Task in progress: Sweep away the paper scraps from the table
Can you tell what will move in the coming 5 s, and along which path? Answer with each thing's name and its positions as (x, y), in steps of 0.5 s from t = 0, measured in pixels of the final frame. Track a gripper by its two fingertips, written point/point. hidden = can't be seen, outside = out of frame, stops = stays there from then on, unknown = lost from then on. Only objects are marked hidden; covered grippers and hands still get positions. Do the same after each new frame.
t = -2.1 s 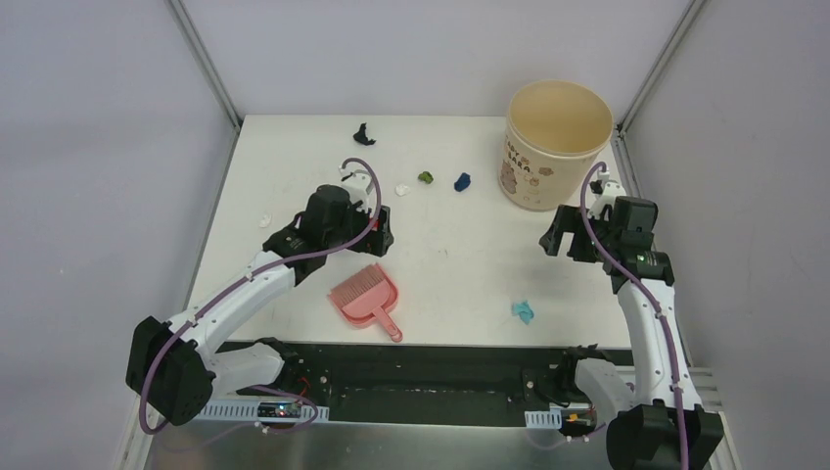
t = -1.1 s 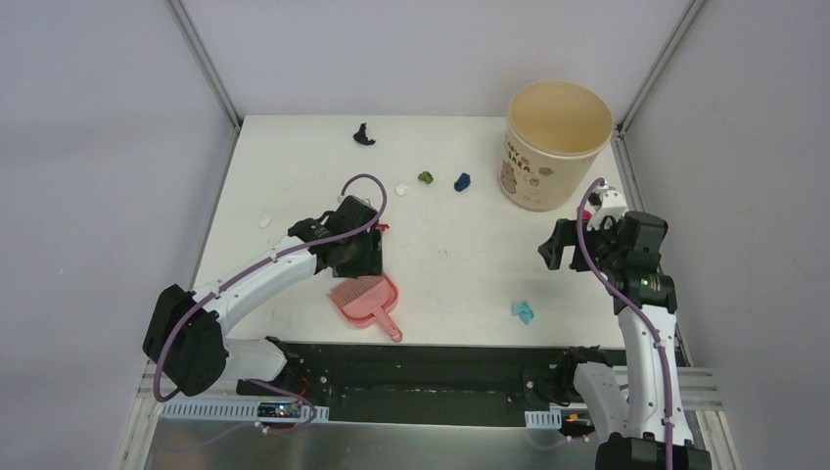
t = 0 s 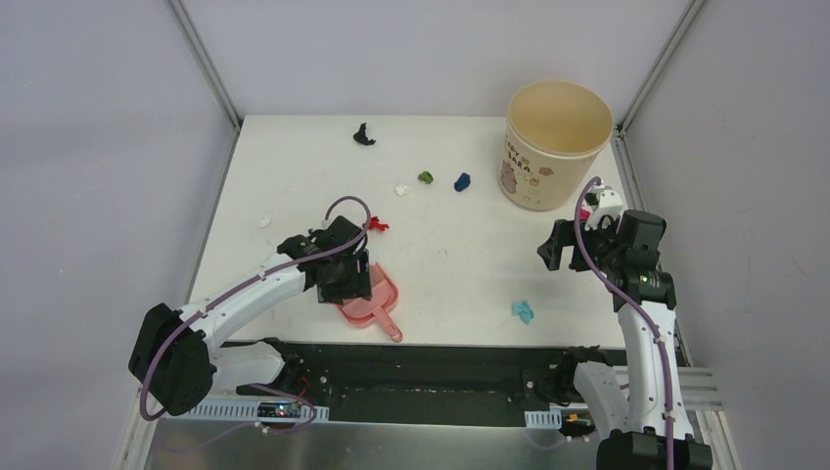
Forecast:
pink dustpan: (368, 300) (370, 301) (413, 277) (414, 277) (414, 277) (414, 277) (416, 270) (426, 259) (425, 271) (423, 283) (426, 288)
pink hand brush: (368, 299) (370, 300) (413, 277) (414, 277) (414, 277) (414, 277) (416, 270) (426, 259) (425, 270) (423, 282) (425, 287)
robot's left gripper: (343, 299)/(369, 296) (355, 290)/(383, 288) (400, 261)/(421, 264) (383, 253)/(411, 254) (381, 261)/(403, 260) (386, 264)/(402, 261) (398, 251)/(399, 251) (413, 237)/(415, 237) (405, 257)/(406, 257) (396, 267)/(398, 267) (398, 278)/(399, 278)
robot's right gripper: (539, 248)/(575, 244) (539, 249)/(574, 244) (539, 249)/(575, 244) (539, 249)/(574, 244) (538, 251)/(573, 246) (538, 251)/(573, 246) (536, 252)/(571, 245) (521, 256)/(547, 245) (468, 266)/(481, 255) (436, 283)/(446, 273) (432, 292)/(442, 281)

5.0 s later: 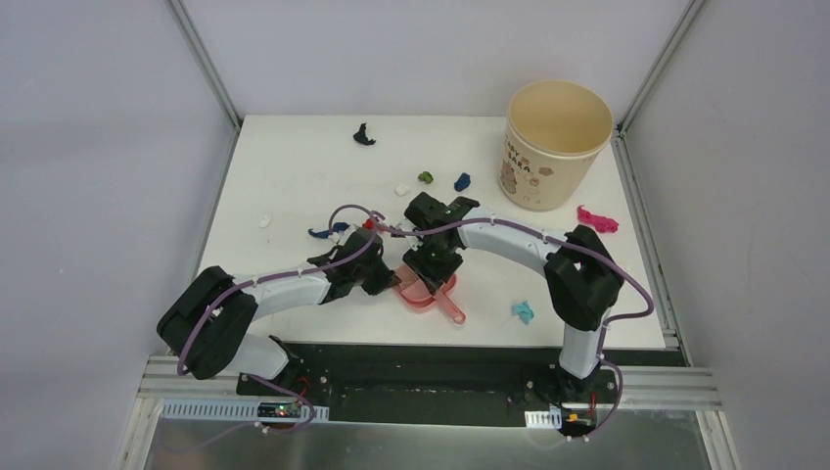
pink hand brush: (425, 287) (425, 287) (425, 287) (419, 279) (413, 272) (407, 260) (421, 268) (432, 274) (433, 273) (429, 269) (428, 277)
robot's left gripper: (398, 278)/(399, 278) (398, 278)/(399, 278) (398, 279)/(399, 278) (397, 280)/(398, 279) (395, 282)/(396, 281) (368, 236)/(386, 223) (377, 228)/(397, 241) (419, 241)/(425, 270) (435, 273)/(433, 292) (429, 289)/(428, 291) (420, 266)/(420, 268)
robot's right gripper: (432, 292)/(442, 281) (430, 295)/(440, 284) (432, 296)/(441, 286) (432, 299)/(441, 289) (438, 302)/(442, 298) (432, 279)/(437, 274) (437, 286)/(440, 284) (443, 302)/(445, 300) (447, 305)/(449, 303) (451, 301)/(453, 299) (476, 284)/(479, 266)

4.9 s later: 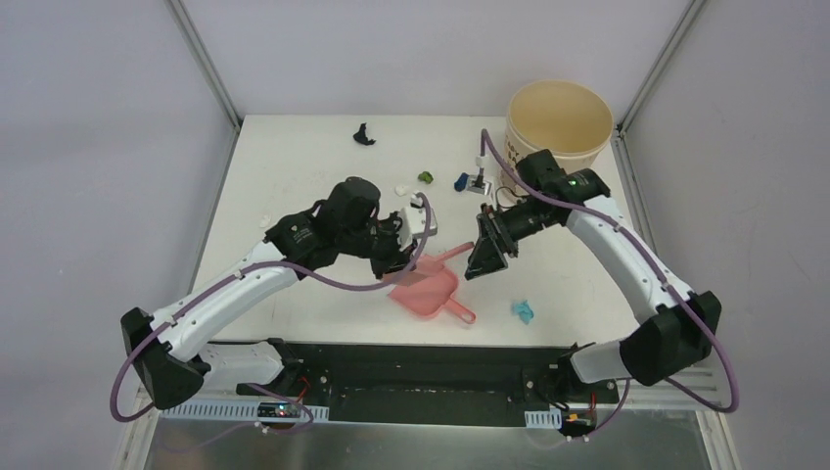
pink dustpan: (429, 297) (429, 297) (429, 297) (430, 295) (431, 291) (435, 288) (440, 286) (449, 284) (465, 297) stops
pink hand brush: (427, 266) (435, 292) (444, 298) (460, 288) (486, 261) (497, 251) (499, 249) (501, 248) (503, 247) (521, 247) (532, 251)
robot's left gripper: (416, 262)/(417, 265) (434, 282)/(434, 284) (445, 281)/(445, 282) (447, 280)/(447, 281) (401, 276)/(417, 275) (383, 317)/(405, 310) (397, 308)/(417, 300) (417, 304)/(435, 298) (433, 284)/(435, 284) (445, 260)/(448, 262) (427, 281)/(441, 285)
robot's right gripper: (466, 277)/(469, 266) (484, 276)/(492, 252) (480, 282)/(483, 269) (483, 282)/(483, 281) (509, 256)/(510, 255) (525, 240)/(526, 239) (527, 245)/(528, 245) (529, 246)/(530, 245) (531, 246)/(533, 245) (546, 244)/(548, 244) (556, 250)/(558, 250)

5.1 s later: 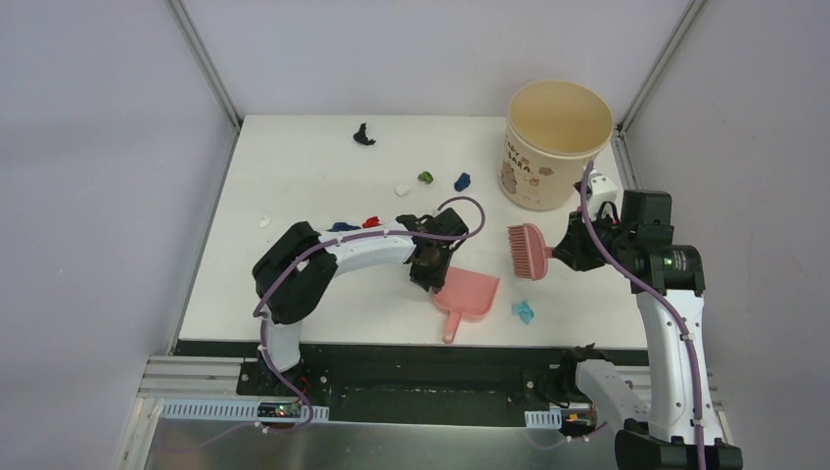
pink dustpan: (466, 299) (464, 287) (465, 289) (468, 289) (469, 287) (480, 293) (472, 322) (480, 334) (502, 329) (518, 323) (523, 322)
pink hand brush: (534, 252) (537, 252) (539, 252) (542, 253) (542, 253) (560, 256) hidden (571, 293) (577, 284) (586, 270) hidden
robot's left gripper: (429, 286)/(437, 289) (439, 268)/(443, 270) (423, 268)/(444, 286) (429, 292)/(445, 309) (429, 304)/(440, 318) (440, 311)/(443, 315) (423, 333)/(427, 340) (438, 338)/(442, 346) (472, 330)/(476, 337) stops
robot's right gripper: (557, 251)/(558, 251) (559, 252)/(561, 251) (565, 252)/(567, 252) (563, 251)/(565, 251) (563, 251)/(564, 251) (577, 251)/(579, 251) (632, 261)/(633, 260) (602, 280)/(603, 280) (551, 281)/(552, 281) (616, 259)/(617, 258) (667, 244)/(668, 243)

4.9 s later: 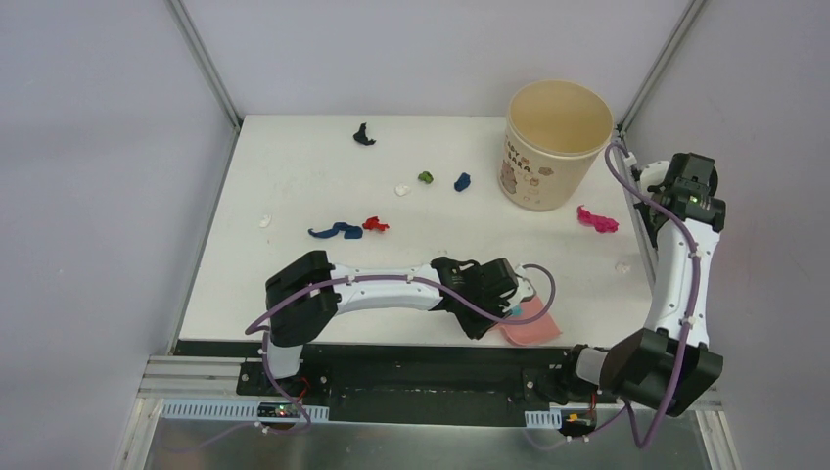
pink dustpan: (523, 322) (525, 322) (536, 317) (531, 313) (525, 314) (522, 314) (513, 316) (494, 316) (483, 305) (468, 295) (456, 288)
pink hand brush: hidden (615, 266) (569, 284) (592, 241) hidden hidden (551, 255) (541, 252) (509, 241) (482, 223) (474, 225)
light blue paper scrap: (515, 310) (517, 310) (524, 311) (517, 313) (511, 313) (509, 312) (500, 314) (486, 317) hidden hidden hidden
magenta paper scrap: (598, 219) (598, 219) (598, 219) (598, 219) hidden hidden (515, 264) (505, 271) (489, 284) (472, 295) (461, 287)
small dark blue paper scrap: (462, 182) (462, 182) (462, 182) (462, 182) (462, 182) (462, 182) (462, 182) (462, 182) (462, 182) (462, 182) (458, 205)
white paper scrap: (622, 267) hidden (537, 310) (530, 312) (524, 314) (521, 314) (511, 314) (498, 318) hidden hidden hidden
robot's left gripper: (478, 328)/(482, 336) (480, 329)/(484, 336) (491, 326)/(495, 333) (483, 326)/(487, 333) (480, 328)/(484, 335) (476, 329)/(480, 336) (478, 328)/(482, 335) (438, 334)/(444, 340) (420, 323)/(427, 328) (428, 316)/(434, 321) (399, 315)/(405, 319)
robot's right gripper: (669, 243)/(671, 243) (617, 257)/(619, 256) (566, 286)/(567, 285) (616, 240)/(617, 239) (617, 199)/(619, 198) (588, 243)/(589, 242) (572, 264)/(573, 262) (569, 237)/(570, 236) (524, 238)/(525, 237) (501, 211)/(502, 210) (479, 158)/(480, 157)

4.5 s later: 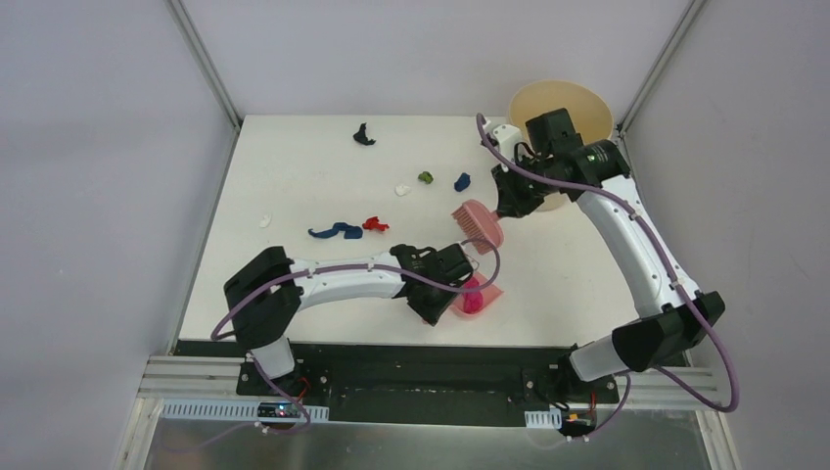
pink dustpan: (468, 295) (456, 288) (445, 282) (437, 274) (452, 261) (467, 247) (491, 204) (521, 142) (536, 109) (542, 79) (541, 73)
pink hand brush: (482, 223) (474, 225) (466, 226) (459, 232) (502, 217) (545, 201) (579, 233) (560, 275) (554, 272) (540, 266) (535, 262)
magenta paper scrap: (472, 295) (461, 287) (450, 279) (441, 274) (453, 261) (465, 248) (489, 209) (518, 156) (535, 123) (534, 81) (538, 97)
small dark blue paper scrap: (462, 182) (458, 205) (454, 228) (449, 256) (465, 249) (481, 241) (507, 201) (534, 144) (553, 114) (561, 91) (555, 92)
robot's left gripper: (429, 316)/(435, 321) (399, 315)/(406, 319) (391, 313)/(398, 317) (402, 300)/(409, 304) (411, 295)/(418, 299) (429, 284)/(435, 288) (454, 243)/(461, 247) (477, 189)/(484, 193) (497, 153)/(505, 158) (496, 118)/(502, 125) (485, 94)/(487, 101)
robot's right gripper: (501, 212)/(502, 211) (480, 158)/(481, 158) (465, 162)/(466, 161) (466, 220)/(467, 219) (481, 222)/(482, 221) (544, 191)/(545, 191) (600, 233)/(602, 233) (578, 266)/(579, 266) (576, 266)/(577, 266) (562, 262)/(564, 262) (560, 261)/(561, 261)

